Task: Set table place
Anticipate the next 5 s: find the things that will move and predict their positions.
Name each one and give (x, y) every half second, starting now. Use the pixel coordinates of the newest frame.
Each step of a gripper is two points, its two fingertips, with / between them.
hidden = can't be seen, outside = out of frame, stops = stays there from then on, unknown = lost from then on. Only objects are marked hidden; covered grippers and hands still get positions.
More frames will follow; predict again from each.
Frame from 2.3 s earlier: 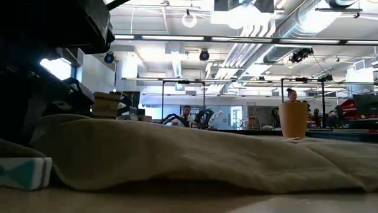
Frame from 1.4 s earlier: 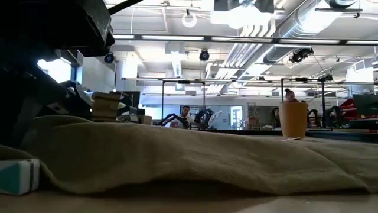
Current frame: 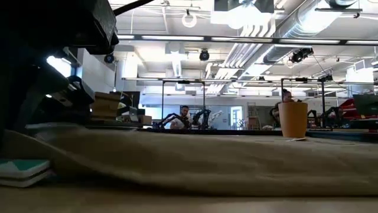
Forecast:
beige cloth napkin: (198, 162) (198, 162) (197, 159) (192, 139) (182, 104) (187, 102) (204, 121) (210, 121) (210, 125) (210, 124) (213, 131)
left gripper: (0, 157)/(9, 148) (0, 157)/(6, 151) (0, 151)/(6, 145) (0, 131)/(7, 124) outside outside (110, 69)/(116, 67) (116, 80)/(122, 78) (115, 93)/(121, 91) (118, 91)/(124, 89) (128, 104)/(134, 103)
right gripper: outside outside outside outside outside outside (377, 98)/(377, 96) (365, 119)/(357, 117) (346, 119)/(339, 117) (353, 129)/(344, 127) (351, 130)/(341, 129)

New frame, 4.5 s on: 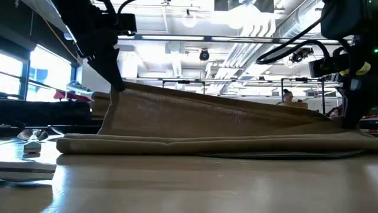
beige cloth napkin: (210, 124) (213, 131) (216, 137) (219, 143) stops
left gripper: (118, 91)/(124, 89) (128, 104)/(134, 103) (138, 118)/(143, 116) (147, 125)/(153, 123) (155, 109)/(161, 105) (161, 98)/(166, 92) (155, 107)/(161, 102) (149, 116)/(155, 113) (132, 125)/(139, 123) (108, 134)/(116, 132) (87, 143)/(97, 142)
right gripper: (353, 129)/(344, 127) (351, 130)/(341, 129) (350, 132)/(337, 131) (344, 132)/(331, 132) (323, 129)/(314, 128) (305, 125)/(299, 124) (301, 120)/(295, 118) (296, 114)/(291, 112) (317, 115)/(303, 113) (353, 119)/(324, 119) (374, 135)/(358, 133)

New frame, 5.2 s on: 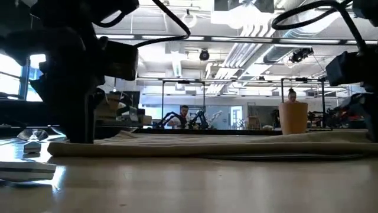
beige cloth napkin: (216, 146) (198, 146) (198, 146) (198, 146) (198, 146) (197, 147) (195, 147) (196, 148) (197, 148) (197, 144) (193, 123)
round gray woven placemat: (276, 153) (251, 154) (251, 154) (251, 154) (251, 154) (253, 155) (255, 156) (257, 157) (259, 158) (258, 161) (247, 171)
metal spoon: (33, 140) (25, 138) (25, 138) (25, 138) (25, 138) hidden hidden hidden hidden hidden hidden
left gripper: (80, 147)/(91, 146) (79, 118)/(87, 117) (59, 126)/(68, 125) (40, 135)/(49, 133) (21, 143)/(30, 141) (14, 149)/(28, 144) (6, 156)/(26, 146) (6, 157)/(25, 148) (7, 157)/(24, 149) (7, 147)/(19, 141) (4, 103)/(7, 100)
right gripper: (377, 144)/(374, 141) (377, 129)/(377, 127) (377, 134)/(377, 132) (377, 139)/(377, 136) (377, 144)/(377, 141) (377, 147)/(377, 142) (377, 150)/(377, 144) (377, 151)/(377, 145) (377, 150)/(377, 146) (377, 150)/(377, 146) outside

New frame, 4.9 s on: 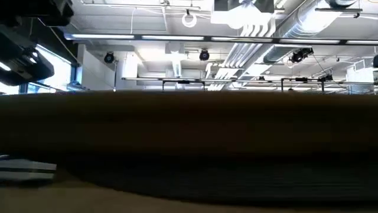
beige cloth napkin: (192, 125) (196, 119) (202, 128) (207, 132) (207, 131) (209, 139) (210, 142) stops
left gripper: (0, 105)/(0, 102) (28, 100)/(37, 96) (74, 106)/(81, 104) (86, 113)/(93, 110) (86, 113)/(92, 111) (97, 94)/(102, 92) (87, 121)/(96, 120) (91, 126)/(100, 124) (122, 89)/(126, 86) (145, 102)/(150, 98) (168, 114)/(173, 111)
right gripper: outside (376, 112)/(375, 110) (367, 125)/(359, 123) (355, 132)/(346, 130) (351, 132)/(342, 130) (336, 113)/(327, 109) (350, 130)/(333, 126) (360, 135)/(337, 133) (355, 117)/(333, 115) (367, 125)/(345, 123) (377, 134)/(357, 130)

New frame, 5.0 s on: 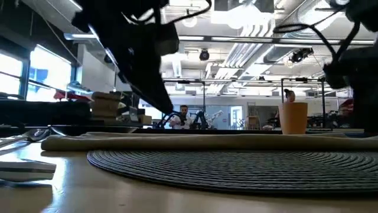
beige cloth napkin: (213, 142) (213, 142) (213, 142) (213, 142) (213, 142) (214, 142) (220, 139) (225, 130) (216, 123) (222, 121) (244, 116)
round gray woven placemat: (248, 166) (248, 166) (248, 166) (248, 166) (248, 166) (248, 165) (248, 161) (248, 160) (248, 160) (253, 160) (271, 160)
left gripper: (168, 114)/(173, 111) (200, 125)/(207, 120) (217, 124)/(225, 117) (223, 116)/(231, 107) (220, 121)/(229, 113) (220, 129)/(229, 123) (221, 138)/(230, 134) (224, 134)/(233, 129) (221, 121)/(231, 114) (212, 136)/(219, 132) (241, 127)/(249, 123)
right gripper: (377, 134)/(357, 130) (377, 142)/(354, 137) (377, 141)/(353, 134) (377, 143)/(356, 137) (376, 141)/(350, 134) (365, 144)/(347, 136) (341, 132)/(329, 123) (306, 81)/(288, 75) (277, 50)/(262, 41) (281, 41)/(266, 33) (288, 31)/(275, 23)

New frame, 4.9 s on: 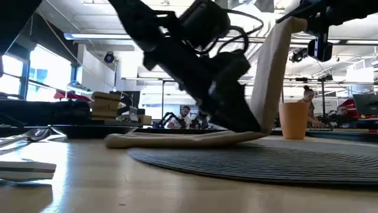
beige cloth napkin: (243, 117) (246, 116) (242, 117) (228, 121) (215, 125) (211, 124) (208, 125) (207, 126) (203, 129) (196, 134) (195, 138)
left gripper: (253, 134)/(261, 130) (196, 102)/(201, 98) (159, 86)/(162, 81) (150, 93)/(155, 88) (142, 99)/(147, 94) (142, 86)/(146, 81) (142, 79)/(147, 73) (142, 79)/(147, 73) (151, 87)/(156, 81) (165, 100)/(171, 93) (151, 130)/(158, 127)
right gripper: (291, 29)/(276, 21) (279, 40)/(267, 30) (259, 53)/(249, 42) (226, 70)/(216, 61) (193, 87)/(184, 80) (184, 87)/(175, 80) (180, 91)/(170, 85) (180, 97)/(166, 89) (197, 97)/(186, 87) (223, 96)/(220, 87) (251, 128)/(243, 122)

